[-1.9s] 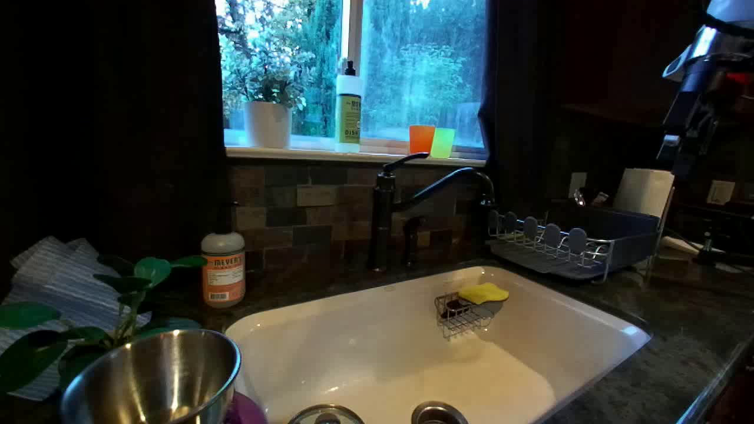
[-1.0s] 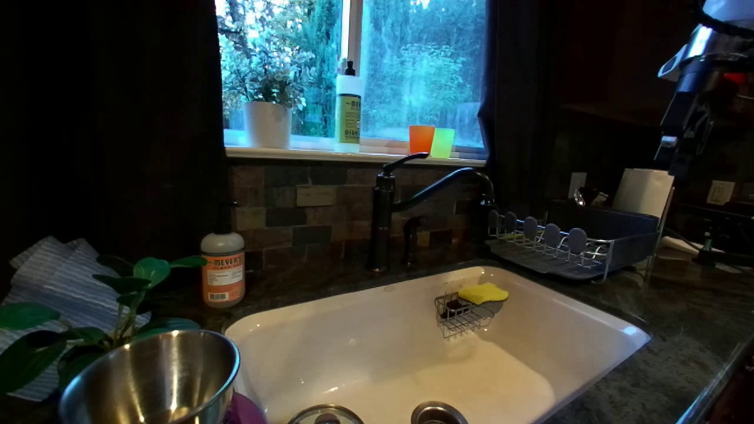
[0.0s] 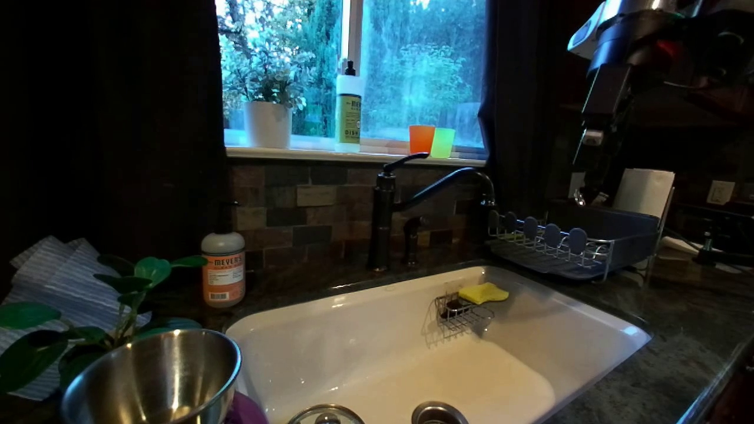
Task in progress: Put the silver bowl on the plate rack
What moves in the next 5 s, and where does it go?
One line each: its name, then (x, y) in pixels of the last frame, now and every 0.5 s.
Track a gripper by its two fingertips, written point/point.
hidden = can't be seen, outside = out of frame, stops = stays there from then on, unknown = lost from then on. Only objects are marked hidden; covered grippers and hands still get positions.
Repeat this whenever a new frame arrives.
silver bowl: (152, 386) (152, 386) (152, 386) (152, 386) (152, 386) (152, 386) (152, 386) (152, 386) (105, 390) (175, 268) (268, 167)
black robot gripper: (580, 167)/(598, 172) (528, 186)/(552, 190) (455, 220)/(489, 218) (381, 255)/(424, 246) (299, 286)/(359, 270) (196, 307)/(291, 279) (145, 365)/(252, 320) (161, 360)/(211, 334) (159, 364)/(180, 354) (225, 248)/(237, 244) (304, 152)/(312, 151)

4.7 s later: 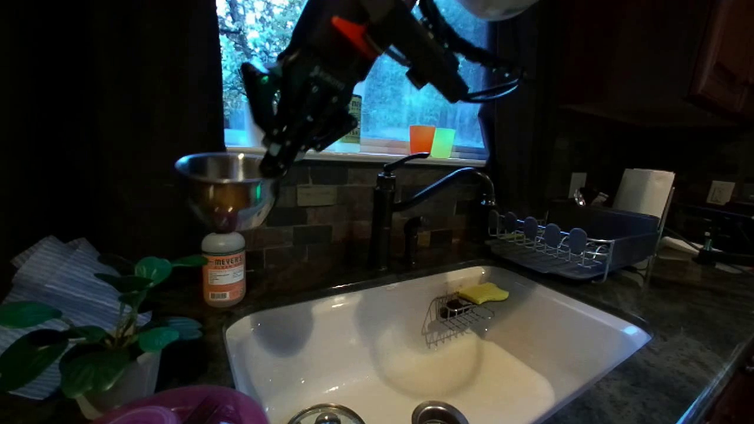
silver bowl: (229, 190) (302, 146) (376, 103) (439, 76) (478, 81) (517, 89) (548, 100) (569, 123) (598, 169) (595, 194) (573, 212)
black robot gripper: (269, 173)/(278, 171) (334, 134)/(342, 133) (400, 95)/(406, 95) (457, 71)/(462, 71) (495, 75)/(499, 75) (533, 83)/(537, 82) (564, 92)/(569, 91) (584, 113)/(589, 113) (611, 161)/(616, 160) (610, 186)/(615, 184) (589, 206)/(593, 205)

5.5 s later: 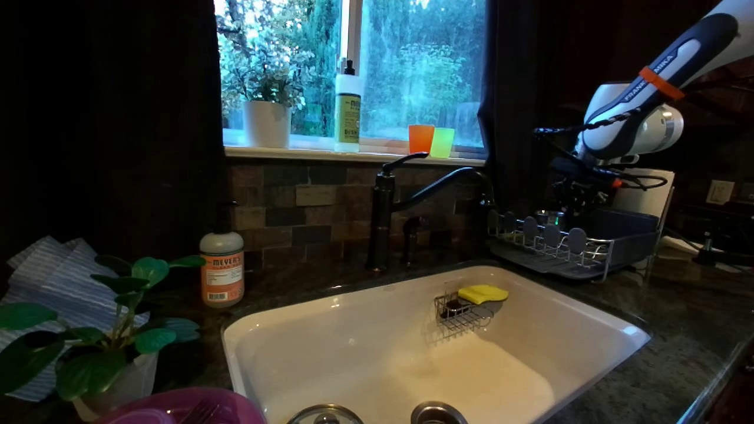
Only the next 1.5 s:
silver bowl: (548, 224) (531, 228) stops
black robot gripper: (562, 219)/(567, 218) (541, 222)/(550, 221) (528, 213)/(554, 220) (544, 181)/(586, 190)

